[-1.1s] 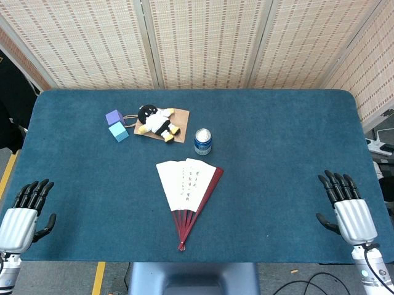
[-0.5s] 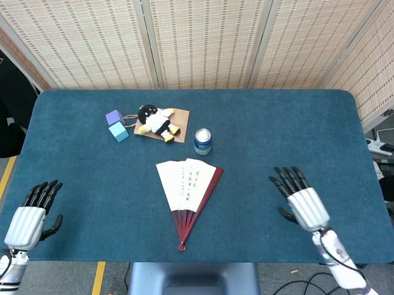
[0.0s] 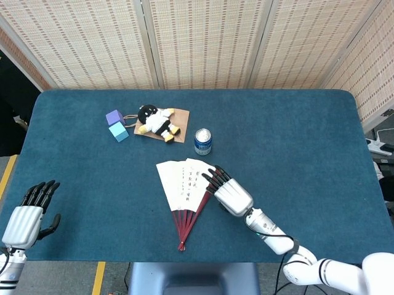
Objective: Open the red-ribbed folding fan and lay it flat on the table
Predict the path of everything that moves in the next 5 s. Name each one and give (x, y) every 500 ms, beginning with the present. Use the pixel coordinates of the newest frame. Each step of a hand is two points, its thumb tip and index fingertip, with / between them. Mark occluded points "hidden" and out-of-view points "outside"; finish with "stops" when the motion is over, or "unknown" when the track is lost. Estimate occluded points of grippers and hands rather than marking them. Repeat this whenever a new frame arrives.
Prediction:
red-ribbed folding fan: (187, 191) (187, 191) (187, 191) (185, 190) (179, 186) (168, 183) (142, 183) (125, 181) (119, 181) (117, 181) (120, 178)
left robot hand: (58, 214)/(59, 183) (58, 216)/(58, 184) (55, 216)/(56, 184) (55, 216)/(56, 185) (67, 217)/(70, 190) (87, 215)/(92, 197) (104, 205)/(103, 186) (118, 206)/(116, 185) (127, 204)/(121, 186) (129, 198)/(123, 179) (118, 191)/(119, 168)
right robot hand: (212, 199)/(203, 174) (201, 202)/(191, 179) (199, 200)/(190, 178) (196, 199)/(187, 177) (189, 187)/(179, 166) (175, 169)/(168, 150) (154, 166)/(147, 147) (140, 164)/(134, 146) (133, 165)/(128, 146) (132, 166)/(126, 147) (137, 163)/(132, 143)

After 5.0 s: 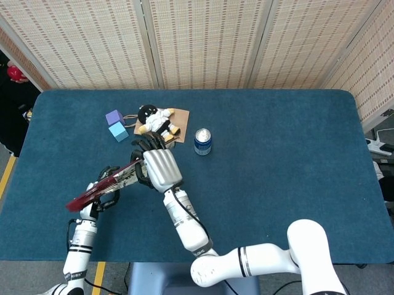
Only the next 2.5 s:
red-ribbed folding fan: (120, 178) (143, 167) (161, 162) (165, 165) (174, 180) (174, 185)
blue drink can: (203, 142) (203, 142) (203, 142) (202, 143) (199, 149) (195, 156)
left robot hand: (118, 191)/(119, 168) (101, 193)/(107, 178) (98, 191)/(99, 175) (95, 188)/(92, 166) (88, 186)/(79, 162) (92, 197)/(86, 170)
right robot hand: (137, 163)/(132, 143) (170, 174)/(163, 150) (199, 187)/(191, 160) (207, 195)/(201, 170) (211, 200)/(203, 176) (233, 206)/(220, 176)

